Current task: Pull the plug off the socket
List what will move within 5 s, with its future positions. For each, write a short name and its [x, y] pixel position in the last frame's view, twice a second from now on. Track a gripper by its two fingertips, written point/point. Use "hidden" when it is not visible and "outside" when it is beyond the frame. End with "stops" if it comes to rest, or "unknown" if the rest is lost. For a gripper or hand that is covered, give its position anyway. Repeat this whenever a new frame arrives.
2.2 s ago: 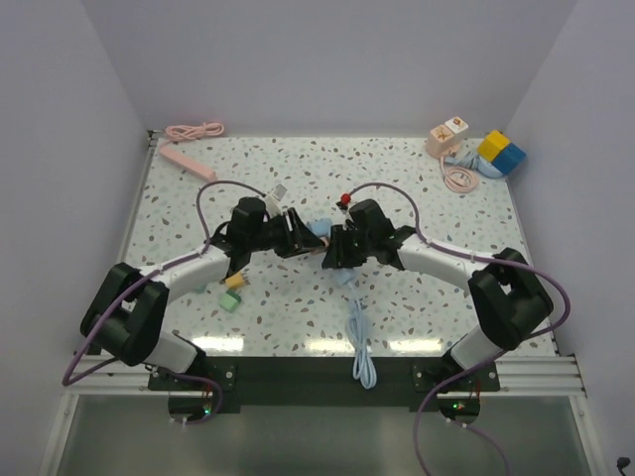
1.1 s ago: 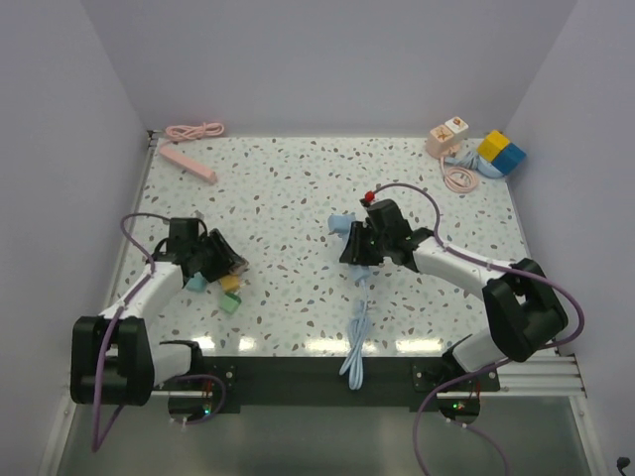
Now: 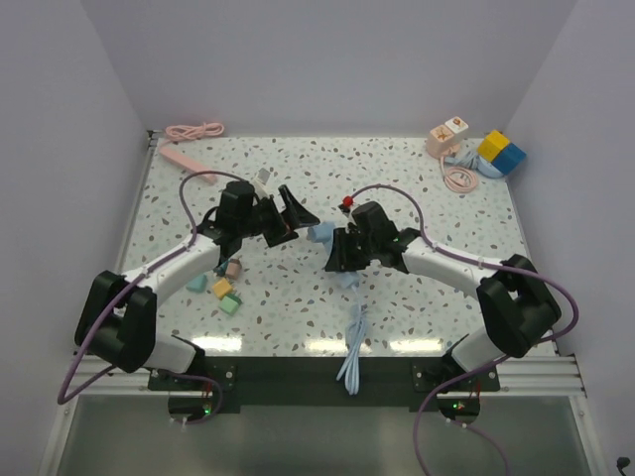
light blue power strip: [340, 256] [338, 257] [348, 251] [375, 239] [365, 236] [344, 240] [317, 248] [307, 253] [294, 242] [232, 174] [202, 153]
small light blue plug: [316, 233] [316, 235] [304, 231] [270, 229] [232, 265] [217, 275] [206, 281] stops
robot's left gripper: [298, 234]/[318, 220] [313, 234]/[321, 228] [315, 235]/[321, 230] [267, 224]/[273, 218] [225, 264]/[233, 257] [215, 262]/[240, 244] [273, 240]/[297, 227] [286, 245]/[308, 232] [284, 236]/[296, 228] [220, 166]/[230, 156] [182, 146]/[190, 135]
robot's right gripper: [327, 269]/[334, 268] [322, 270]/[330, 269] [324, 268]/[332, 268] [363, 250]/[371, 252] [352, 247]/[360, 248] [333, 255]/[340, 256] [304, 268]/[310, 266] [294, 266]/[300, 265] [282, 263]/[305, 258] [310, 209]/[335, 211] [334, 177]/[358, 183]

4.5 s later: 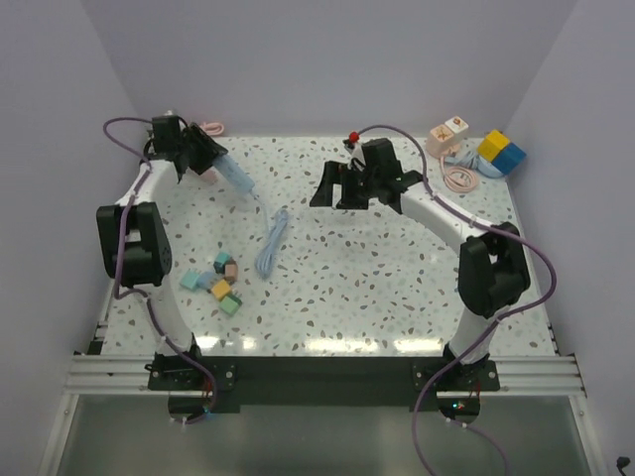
light blue power strip: [228, 170] [200, 152] [190, 143] stops
round pink socket: [449, 148] [449, 148] hidden hidden hidden [446, 148] hidden hidden [335, 261] stops
peach cube plug: [440, 139] [440, 139] [440, 139] hidden [440, 139] [439, 139] hidden hidden [327, 256] stops
white cube plug: [456, 128] [456, 128] [456, 128] [456, 128] [456, 128] [455, 129] [428, 149] hidden hidden [340, 238] [340, 238]
robot's left gripper: [216, 161]/[226, 151] [181, 145]/[188, 134] [161, 128]/[175, 105] [192, 130]/[208, 110] [256, 156]/[274, 142] [253, 161]/[270, 146] [250, 179]/[269, 165] [239, 205]/[261, 194] [254, 227]/[278, 221] [308, 219]/[334, 229] [314, 247]/[340, 266]
robot's right gripper: [311, 206]/[335, 207] [337, 174]/[361, 181] [360, 155]/[385, 165] [417, 141]/[442, 156] [429, 156]/[455, 165] [428, 168]/[450, 175] [401, 190]/[406, 190] [349, 260]/[354, 259] [331, 249]/[361, 244] [370, 209]/[401, 218] [374, 208]/[402, 220]

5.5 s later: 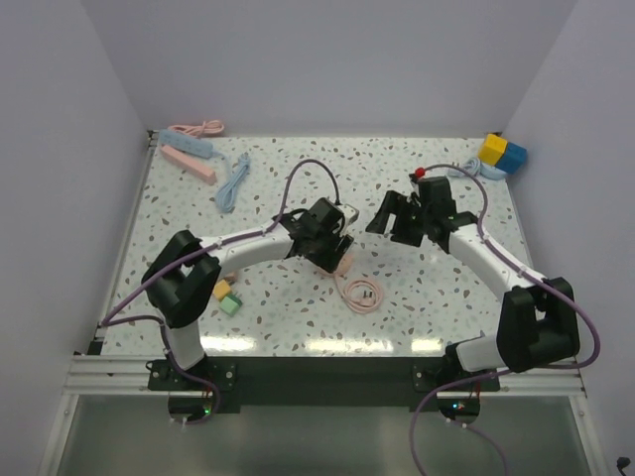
round pink socket: [336, 261] [339, 257] [341, 253] [338, 249] [339, 228] [372, 227] [373, 229] [366, 229] [359, 233] [351, 239] [336, 252]
peach cube plug: hidden [330, 248] [330, 245] [327, 242] [326, 220] [302, 190] [249, 216] [205, 246] [201, 255] stops
white cube plug: hidden [344, 232] [346, 230] [342, 225] [340, 202] [367, 206] [367, 209] [362, 210] [355, 215] [345, 221] [330, 235]
robot's left gripper: [319, 255]/[336, 267] [318, 253]/[335, 260] [326, 248]/[343, 255] [319, 246]/[337, 250] [321, 222]/[338, 225] [291, 190]/[307, 191] [243, 209]/[261, 203] [188, 251]/[206, 238] [183, 260]/[209, 239] [216, 235]/[244, 219] [294, 222]/[321, 225]
robot's right gripper: [367, 229]/[390, 237] [354, 247]/[371, 254] [348, 248]/[360, 255] [346, 244]/[351, 249] [350, 219]/[358, 222] [379, 224]/[388, 227] [377, 225]/[385, 227] [370, 226]/[378, 228] [366, 229]/[374, 230] [356, 236]/[364, 236] [341, 246]/[349, 245]

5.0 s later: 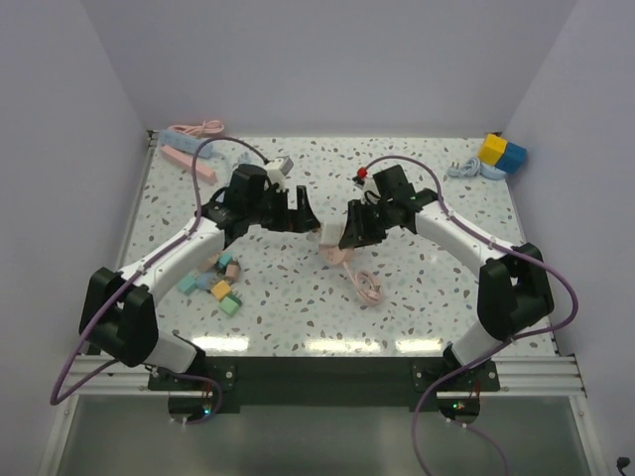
round pink socket: [336, 252] [334, 251] [332, 248] [378, 233] [368, 231] [357, 231] [337, 228] [317, 221] [308, 225] [299, 218] [247, 160]
peach cube plug: [205, 257] hidden hidden [205, 257] [197, 261] [188, 265] stops
white cube plug: [330, 235] [329, 233] [325, 229] [286, 197] [245, 227] [216, 253] [247, 249] [265, 245] stops
robot's left gripper: [292, 221]/[319, 224] [314, 227]/[339, 234] [318, 229]/[335, 234] [279, 191]/[295, 191] [215, 240]/[234, 230] [208, 257]/[227, 248] [229, 248]/[256, 236] [291, 224]/[304, 222] [312, 224]/[313, 224] [303, 221]/[305, 220] [245, 154]/[250, 149]
robot's right gripper: [341, 246]/[349, 245] [339, 247]/[346, 247] [339, 244]/[347, 244] [380, 234]/[390, 235] [369, 228]/[378, 229] [362, 232]/[370, 234] [346, 231]/[354, 232] [327, 224]/[331, 226] [322, 228]/[324, 229] [320, 221]/[332, 226] [332, 222]/[350, 227]

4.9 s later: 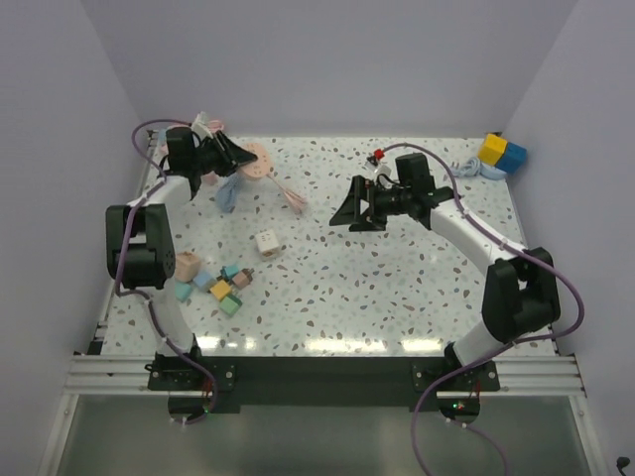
round pink socket: [254, 162] [205, 152] [200, 158] stops
white cube plug: [267, 245] [267, 245] [267, 245] [266, 247] [265, 252] [261, 267] [258, 270] stops
large yellow cube plug: [492, 149] [492, 149] [492, 149] [492, 149] [492, 149] [492, 149] hidden hidden hidden [497, 146] [484, 160]
robot's left gripper: [251, 161]/[256, 156] [197, 150]/[205, 140] [185, 152]/[203, 132] [274, 216]/[303, 214] [265, 237]/[292, 240] [240, 267]/[266, 271] [245, 231]/[278, 232] [273, 224]/[304, 226] [285, 222]/[314, 223] [282, 213]/[310, 212] [281, 216]/[309, 216]
robot's right gripper: [331, 223]/[349, 228] [336, 224]/[356, 227] [339, 225]/[362, 228] [349, 227]/[376, 231] [350, 231]/[376, 235] [349, 231]/[376, 235] [392, 190]/[422, 204] [450, 162]/[470, 187] [464, 169]/[473, 195] [470, 163]/[472, 172] [462, 174]/[464, 183]

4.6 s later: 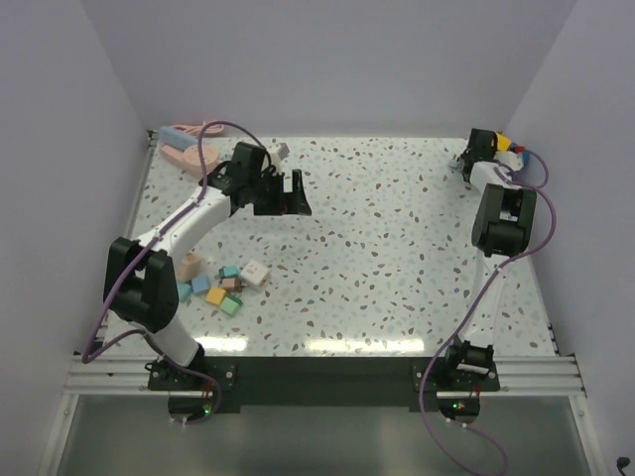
large yellow cube plug: [498, 146] [479, 164] [435, 176] [371, 215] [317, 247] [317, 247] [317, 247] [317, 248] [328, 246] [330, 246] [330, 251]
dark blue cube plug: [516, 157] [499, 169] [456, 179] [388, 207] [331, 230] [331, 230] [331, 230] [331, 231] [340, 226] stops
round light blue socket: hidden hidden [440, 194] [379, 226] [328, 253] [328, 253] [328, 253] [329, 254] [345, 249] [351, 246] [351, 246]
robot's left gripper: [283, 213]/[310, 212] [278, 220]/[306, 219] [270, 233]/[298, 233] [269, 240]/[297, 239] [276, 241]/[303, 239] [300, 200]/[327, 206] [321, 223]/[343, 242] [324, 231]/[340, 244] [333, 218]/[351, 223] [336, 225]/[353, 230] [330, 230]/[347, 235]
robot's right gripper: [469, 163]/[471, 171] [458, 182]/[460, 190] [420, 199]/[425, 205] [349, 251]/[355, 251] [326, 284]/[343, 281] [349, 245]/[378, 242] [372, 234]/[404, 238] [365, 247]/[389, 251] [349, 250]/[371, 256] [350, 246]/[358, 247] [349, 250]/[357, 251]

